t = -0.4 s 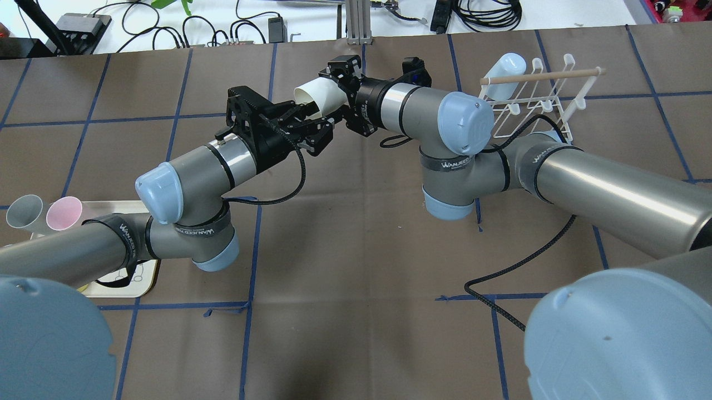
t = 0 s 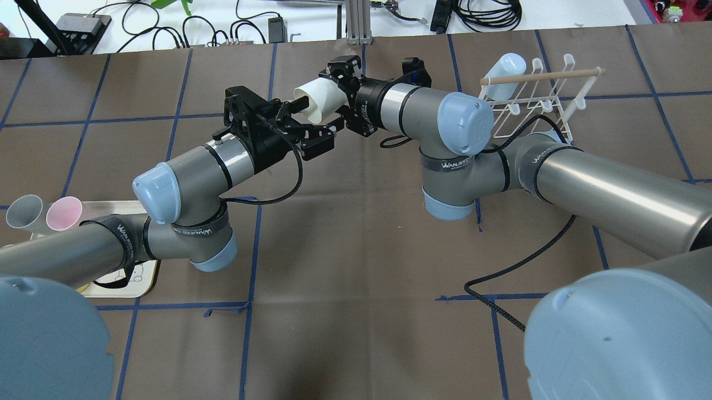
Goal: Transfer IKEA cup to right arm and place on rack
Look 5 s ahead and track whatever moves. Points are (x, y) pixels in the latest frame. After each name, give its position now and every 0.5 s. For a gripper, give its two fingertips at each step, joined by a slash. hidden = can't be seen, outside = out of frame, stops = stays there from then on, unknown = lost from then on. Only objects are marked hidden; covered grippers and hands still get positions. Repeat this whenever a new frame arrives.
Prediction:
white cup: (320, 99) (340, 86) (360, 73) (403, 54) (456, 33) (517, 23) (561, 21) (577, 23) (576, 30) (573, 38) (568, 50)
robot's left gripper: (312, 100)/(343, 119) (284, 96)/(318, 112) (244, 96)/(276, 109) (221, 95)/(254, 98) (205, 102)/(244, 96) (185, 111)/(234, 105) (170, 135)/(223, 130) stops
robot's right gripper: (324, 75)/(333, 105) (326, 75)/(335, 105) (356, 55)/(362, 86) (406, 23)/(417, 50) (454, 6)/(474, 22) outside outside (568, 1)/outside (564, 17)/(593, 12) (560, 25)/(589, 20) (557, 33)/(585, 29)

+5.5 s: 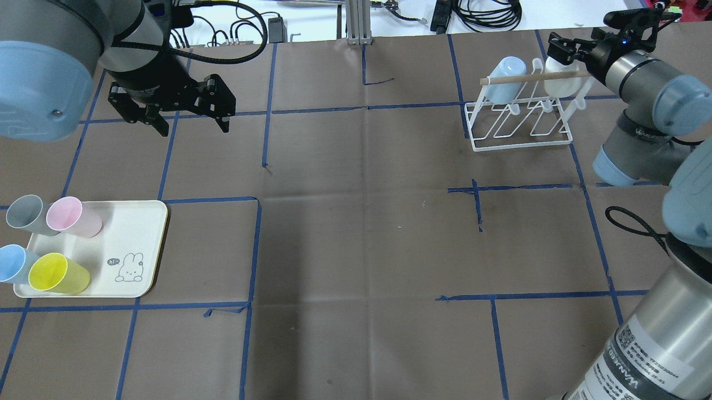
robot's right gripper: (553, 36)/(592, 32) (557, 27)/(598, 22) (567, 6)/(611, 1) (567, 3)/(610, 3) (531, 33)/(573, 37) (501, 78)/(547, 80) (491, 134)/(541, 135) (484, 155)/(542, 155) (495, 164)/(554, 161) (493, 161)/(553, 158) (493, 157)/(552, 154)

